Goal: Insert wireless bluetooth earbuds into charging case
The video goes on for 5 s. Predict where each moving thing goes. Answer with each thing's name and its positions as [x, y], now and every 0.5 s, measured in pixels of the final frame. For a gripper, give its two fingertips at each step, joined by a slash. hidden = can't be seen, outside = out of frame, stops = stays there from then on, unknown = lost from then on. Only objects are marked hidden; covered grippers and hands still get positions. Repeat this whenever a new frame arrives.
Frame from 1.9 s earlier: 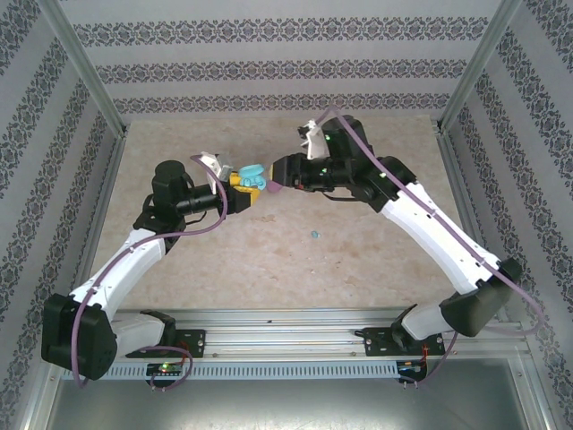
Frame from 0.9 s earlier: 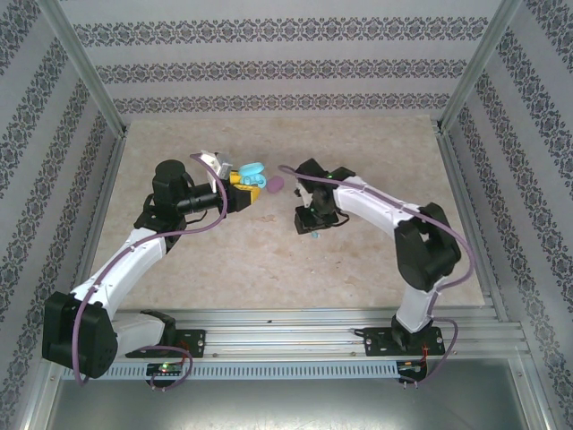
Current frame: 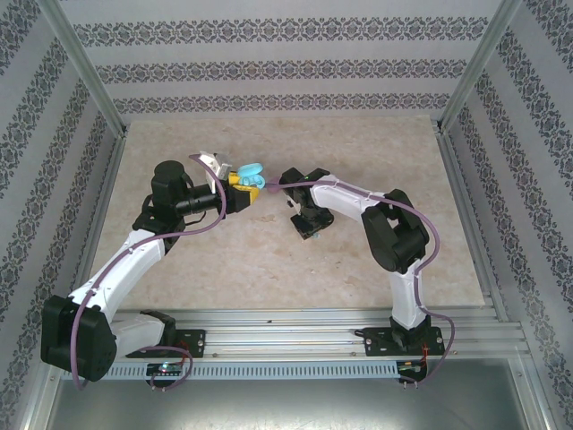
light blue earbud: [315, 235] [316, 236] [317, 236] [317, 236] [318, 236] [319, 236] hidden hidden [268, 181] [262, 180] [258, 180]
robot's right gripper: [307, 236]/[315, 232] [309, 239]/[315, 235] [311, 236]/[317, 232] [307, 231]/[315, 227] [311, 235]/[318, 231] [313, 239]/[318, 235] [316, 225]/[320, 224] [302, 185]/[306, 185] [263, 169]/[266, 168] [260, 179]/[263, 177] [259, 182]/[262, 180]

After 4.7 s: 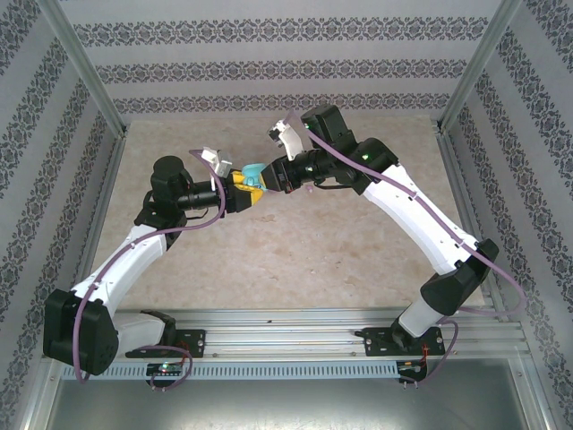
light blue charging case: [253, 176] [253, 176] [253, 176] [253, 176] [255, 175] [256, 175] [258, 176] [258, 180] [250, 218] [234, 295] [230, 317]
robot's left gripper: [259, 183]/[262, 191] [259, 183]/[262, 191] [259, 184]/[262, 192] [259, 184]/[262, 192] [259, 182]/[262, 190] [261, 177]/[263, 184] [261, 175]/[264, 181] [260, 171]/[263, 177] [256, 167]/[262, 183] [244, 173]/[257, 183] [216, 217]/[230, 218]
robot's right gripper: [260, 180]/[263, 178] [258, 182]/[262, 180] [255, 184]/[264, 179] [256, 182]/[267, 177] [272, 153]/[284, 152] [256, 165]/[268, 170] [254, 163]/[260, 169] [251, 165]/[256, 173] [253, 167]/[254, 170] [268, 180]/[272, 185] [273, 208]/[283, 212]

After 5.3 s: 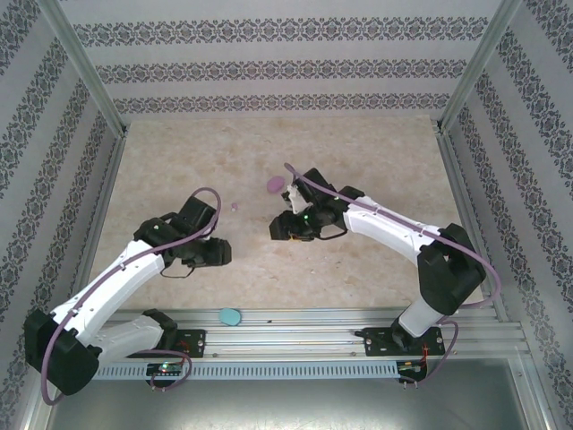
light blue charging case: [230, 317] [230, 317] [230, 317] hidden hidden hidden [230, 248] stops
robot's left gripper: [210, 260]/[226, 258] [206, 307]/[234, 309] [218, 308]/[242, 312] [216, 316]/[240, 321] [219, 315]/[237, 319] [228, 280]/[245, 280] [220, 247]/[242, 244] [242, 188]/[263, 192] [263, 181]/[281, 190] [272, 185]/[284, 192] [271, 202]/[278, 206]
robot's right gripper: [271, 238]/[283, 239] [281, 260]/[295, 256] [297, 246]/[312, 242] [315, 239]/[331, 236] [321, 236]/[338, 234] [318, 227]/[334, 228] [301, 205]/[317, 208] [305, 187]/[320, 193] [315, 186]/[330, 193] [316, 183]/[330, 192] [313, 181]/[326, 190]

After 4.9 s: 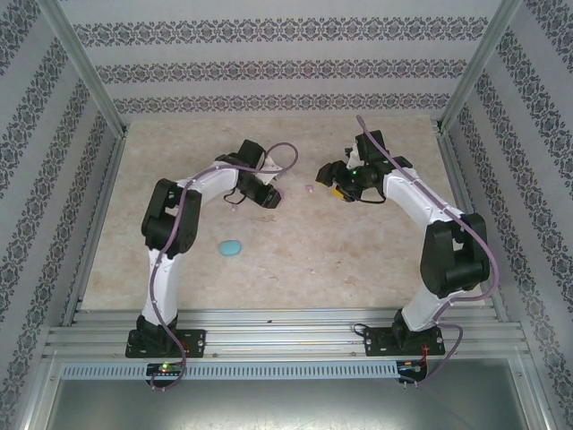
pink charging case: [276, 195] [280, 198] [285, 196] [284, 189] [282, 179] [287, 160] stops
robot's left gripper: [271, 198]/[278, 203] [276, 202]/[281, 207] [283, 195]/[287, 199] [283, 194]/[286, 199] [270, 166]/[277, 178] [278, 150]/[281, 162] [285, 155]/[288, 167] [286, 154]/[288, 163] [287, 152]/[290, 165] [288, 156]/[291, 163] [288, 158]/[290, 166]
robot's right gripper: [316, 182]/[329, 191] [288, 186]/[300, 195] [280, 191]/[290, 200] [280, 192]/[284, 196] [284, 172]/[287, 177] [283, 158]/[285, 164] [283, 151]/[284, 158] [281, 151]/[282, 158] [281, 154]/[282, 161] [283, 154]/[284, 161] [294, 147]/[297, 164]

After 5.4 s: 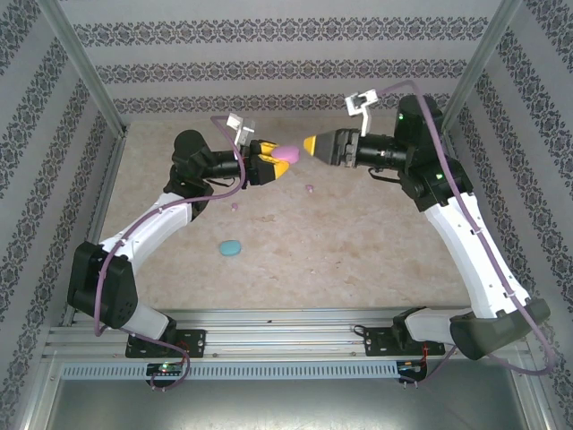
pink charging case: [286, 154] [282, 158] [282, 160] [281, 161] [281, 163] [282, 167] [284, 169] [286, 174] [290, 183] stops
robot's left gripper: [289, 156]/[289, 165] [285, 162]/[285, 169] [285, 167]/[284, 174] [285, 169]/[284, 175] [285, 167]/[283, 174] [287, 174]/[286, 182] [288, 176]/[287, 185] [288, 182]/[288, 191] [292, 190]/[292, 201] stops
robot's right gripper: [304, 145]/[313, 142] [289, 170]/[295, 157] [288, 172]/[295, 159] [283, 171]/[289, 160] [284, 165]/[287, 159] [286, 164]/[289, 158] [288, 159]/[292, 153] [291, 162]/[296, 156] [292, 162]/[298, 158] [292, 159]/[299, 155] [292, 183]/[298, 170]

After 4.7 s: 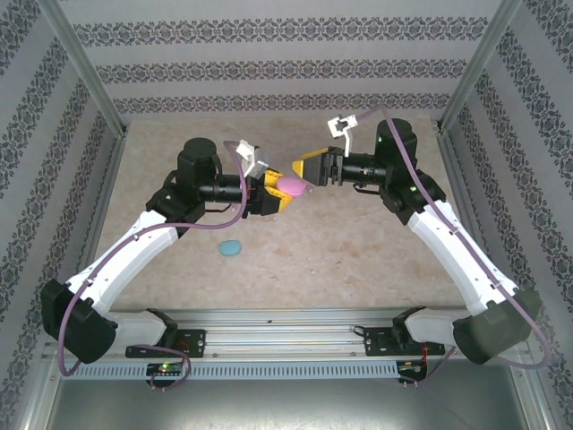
pink charging case: [291, 186] [290, 182] [289, 181] [289, 183] [289, 179] [288, 177] [285, 177] [283, 178] [280, 178] [269, 178] [254, 180]
robot's left gripper: [291, 188]/[292, 199] [292, 184]/[293, 194] [292, 187]/[293, 196] [292, 187]/[293, 196] [293, 184]/[293, 193] [292, 185]/[292, 194] [289, 185]/[289, 202] [288, 187]/[288, 201] [286, 189]/[286, 198] [275, 186]/[276, 194] [255, 186]/[258, 194]
robot's right gripper: [293, 166]/[301, 160] [285, 194]/[292, 179] [290, 183]/[297, 171] [289, 175]/[295, 165] [286, 172]/[291, 163] [284, 171]/[285, 168] [281, 171]/[282, 169] [280, 173]/[280, 171] [279, 176]/[281, 170] [275, 177]/[282, 166] [293, 155]/[306, 155]

